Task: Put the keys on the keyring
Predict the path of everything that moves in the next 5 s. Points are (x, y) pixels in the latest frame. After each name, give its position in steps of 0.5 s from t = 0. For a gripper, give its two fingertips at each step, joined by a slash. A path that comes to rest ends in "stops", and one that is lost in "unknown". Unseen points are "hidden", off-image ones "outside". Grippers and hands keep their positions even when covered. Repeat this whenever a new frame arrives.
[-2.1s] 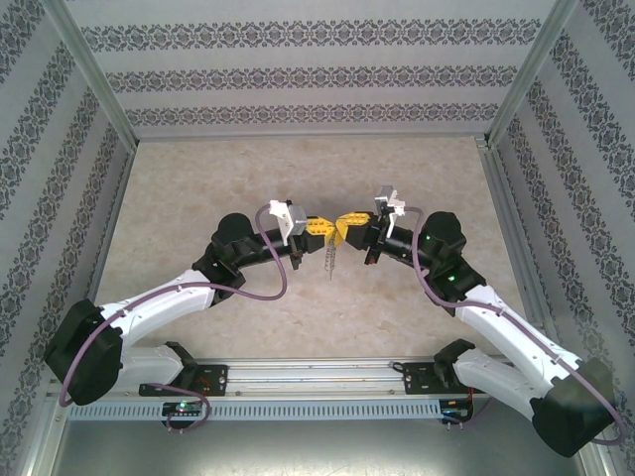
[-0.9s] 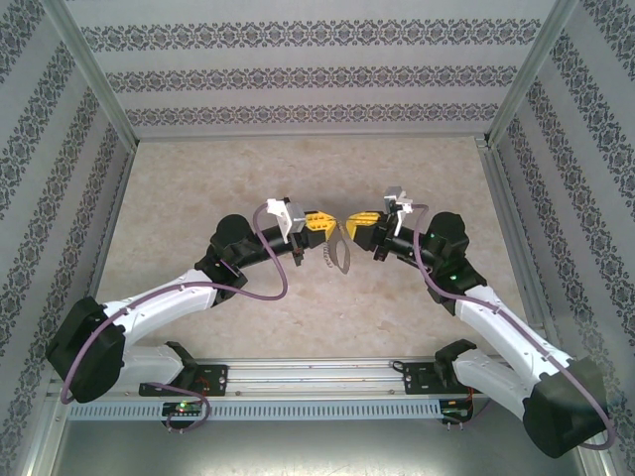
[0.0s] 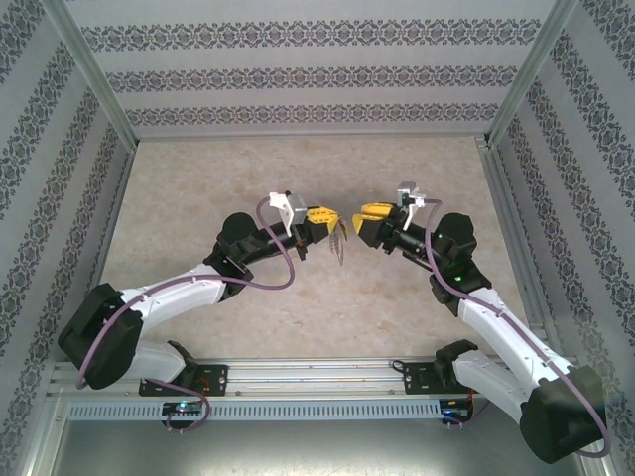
metal key holder plate with rings: (338, 243) (323, 233) (327, 229) (323, 227) (320, 224) (319, 221) (319, 220) (326, 221) (329, 219) (329, 209) (329, 199)
small metal keyring: (339, 218) (327, 202) (330, 199) (328, 195) (327, 193) (327, 193) (327, 193) (327, 193) (327, 191) (328, 183) (329, 175)
yellow-headed key: (344, 229) (332, 212) (335, 211) (332, 211) (330, 210) (329, 208) (328, 207) (328, 209) (329, 205) (331, 197) (334, 190)
robot's left gripper: (336, 216)/(336, 216) (324, 199)/(324, 199) (326, 197)/(326, 197) (323, 194)/(323, 194) (322, 191)/(322, 191) (321, 190)/(321, 190) (324, 190)/(324, 190) (323, 190)/(324, 190) (324, 190)/(324, 190) (322, 186)/(322, 188) (297, 167)/(301, 174)
robot's right gripper: (354, 216)/(362, 209) (350, 213)/(355, 206) (333, 215)/(338, 208) (325, 217)/(327, 212) (323, 217)/(323, 217) (324, 220)/(327, 214) (346, 199)/(351, 193) (328, 195)/(332, 189) (328, 189)/(330, 186) (327, 186)/(327, 185) (332, 174)/(332, 174)

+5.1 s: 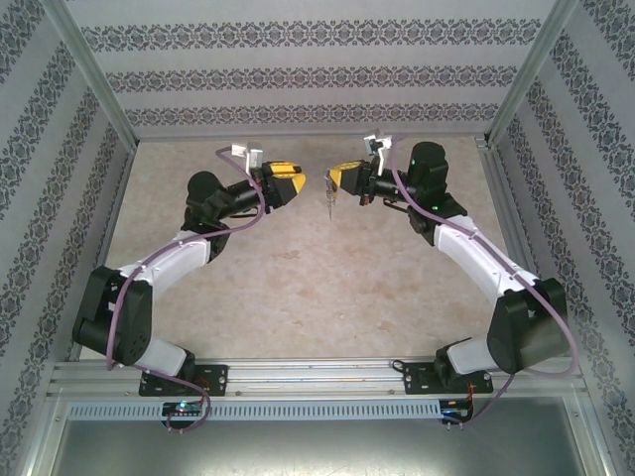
metal key holder plate with rings: (329, 197) (328, 213) (319, 226) (320, 220) (319, 224) (320, 222) (321, 213) (318, 210) (316, 209) (316, 202) (315, 197)
small metal keyring: (329, 174) (332, 187) (323, 195) (321, 193) (322, 193) (324, 192) (325, 187) (325, 184) (326, 183) stops
yellow-headed key: (334, 188) (337, 202) (329, 207) (328, 207) (328, 208) (328, 206) (325, 202) (325, 200) (325, 200) (322, 200) (319, 200)
robot's left gripper: (300, 168)/(304, 177) (308, 179)/(312, 189) (313, 187)/(316, 193) (317, 189)/(319, 195) (321, 192)/(321, 196) (322, 193)/(322, 193) (321, 187)/(321, 187) (322, 183)/(322, 183) (323, 184)/(323, 184) (321, 180)/(321, 180) (321, 178)/(321, 178)
robot's right gripper: (332, 173)/(332, 173) (334, 187)/(334, 186) (326, 195)/(326, 195) (324, 193)/(324, 193) (323, 193)/(324, 192) (323, 192)/(325, 189) (344, 199)/(351, 191) (324, 209)/(334, 198) (325, 202)/(329, 198) (324, 205)/(324, 205) (313, 207)/(313, 207)

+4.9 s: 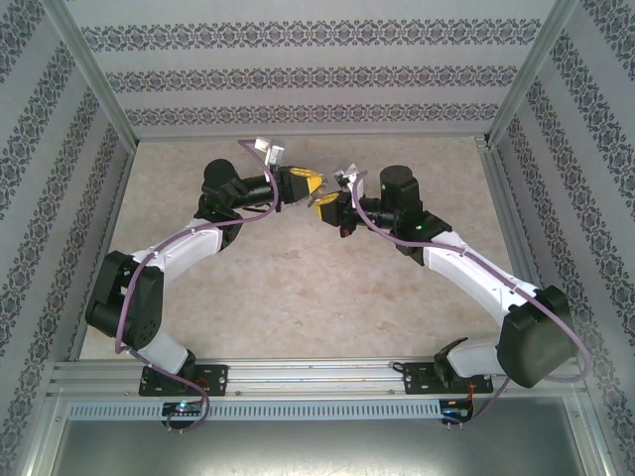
small metal keyring: (324, 178) (324, 180) (323, 178) (321, 174) (319, 170) (318, 170) (318, 169) (319, 167) (323, 159) (324, 162) (324, 166)
yellow-headed key: (319, 200) (319, 201) (319, 197) (320, 191) (321, 184) (321, 184) (321, 184) (322, 183) (327, 176) (329, 176) (329, 181)
robot's left gripper: (321, 179)/(321, 179) (320, 180)/(320, 180) (318, 177)/(318, 177) (314, 173)/(314, 173) (315, 170)/(315, 170) (316, 168)/(316, 169) (315, 168)/(315, 168) (314, 166)/(316, 168) (302, 147)/(309, 155) (311, 146)/(318, 154) (316, 160)/(321, 165)
robot's right gripper: (314, 207)/(314, 207) (311, 209)/(311, 209) (333, 208)/(341, 200) (333, 169)/(341, 163) (326, 158)/(331, 155) (321, 162)/(324, 159) (319, 166)/(321, 165) (321, 166)/(321, 166) (330, 155)/(330, 155) (329, 162)/(329, 162) (328, 164)/(328, 164)

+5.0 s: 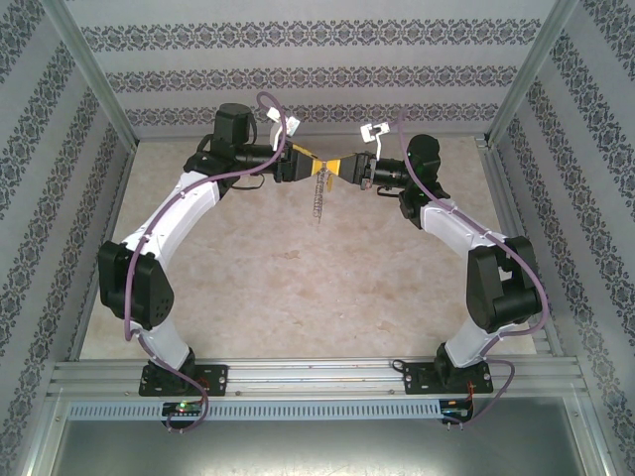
metal key holder plate with rings: (319, 196) (322, 197) (324, 194) (322, 199) (322, 205) (324, 201) (323, 199) (322, 201) (316, 206) (307, 209) (321, 199)
robot's left gripper: (316, 160)/(321, 165) (319, 166)/(323, 169) (322, 163)/(323, 164) (327, 171)/(327, 171) (321, 170)/(321, 170) stops
robot's right gripper: (328, 164)/(328, 164) (328, 164)/(328, 164) (328, 164)/(328, 164) (330, 162)/(331, 160) (350, 180)/(355, 179) (335, 192)/(343, 187) (326, 192)/(334, 185) (325, 188)/(329, 185) (320, 195)/(320, 195) (314, 196)/(314, 196) (313, 204)/(319, 197)

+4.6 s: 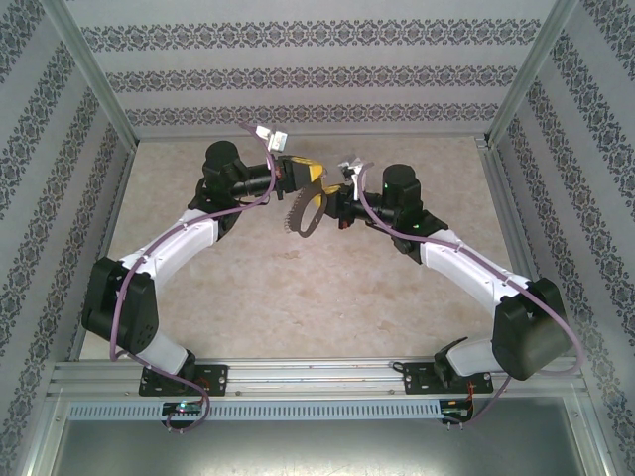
metal key holder plate with rings: (306, 209) (325, 196) (329, 200) (321, 206) (321, 207) (328, 204) (326, 205) (329, 193) (336, 191) (329, 195) (327, 192)
yellow-headed key: (321, 192) (326, 189) (329, 185) (327, 186) (325, 187) (325, 188) (328, 188) (333, 178) (339, 180) (334, 180) (332, 178)
robot's left gripper: (321, 167)/(321, 168) (322, 170)/(322, 170) (321, 170)/(321, 170) (321, 165)/(321, 165) (324, 168)/(324, 168) (324, 168)/(324, 168) (324, 166)/(324, 168) (321, 164)/(327, 171) (318, 166)/(325, 172) (313, 157)/(317, 161) (319, 151)/(320, 153)
robot's right gripper: (314, 198)/(314, 197) (322, 202)/(328, 196) (340, 181)/(346, 175) (331, 170)/(335, 166) (326, 169)/(329, 165) (327, 174)/(329, 171) (329, 172)/(329, 172) (336, 163)/(336, 163) (336, 167)/(336, 167) (332, 167)/(332, 167) (326, 161)/(326, 161)

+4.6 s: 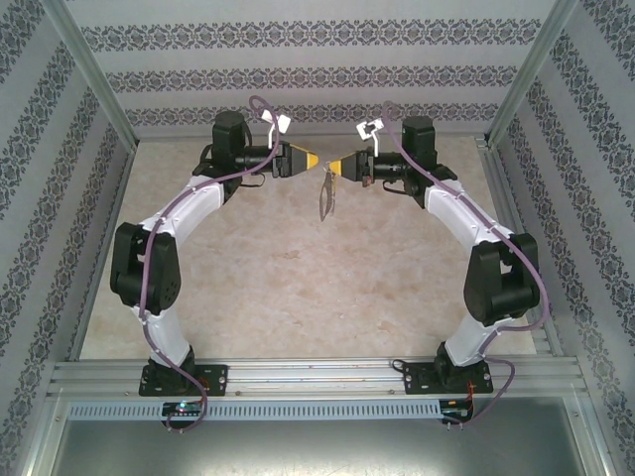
metal key holder plate with rings: (327, 195) (326, 191) (325, 187) (324, 183) (320, 185) (320, 186) (325, 188) (322, 190) (321, 193) (314, 188) (313, 185)
robot's left gripper: (314, 157)/(317, 160) (320, 150)/(320, 152) (321, 154)/(321, 155) (325, 159)/(325, 159) (325, 160)/(325, 160) (323, 159)/(323, 159) (326, 162)/(326, 162) stops
robot's right gripper: (331, 166)/(331, 166) (326, 161)/(326, 161) (327, 160)/(327, 160) (328, 157)/(329, 157) (348, 156)/(352, 154) (339, 188)/(349, 183) (329, 185)/(341, 179) (329, 175)/(336, 171) (328, 182)/(328, 181) (324, 185)/(325, 184) (322, 185)/(322, 185)

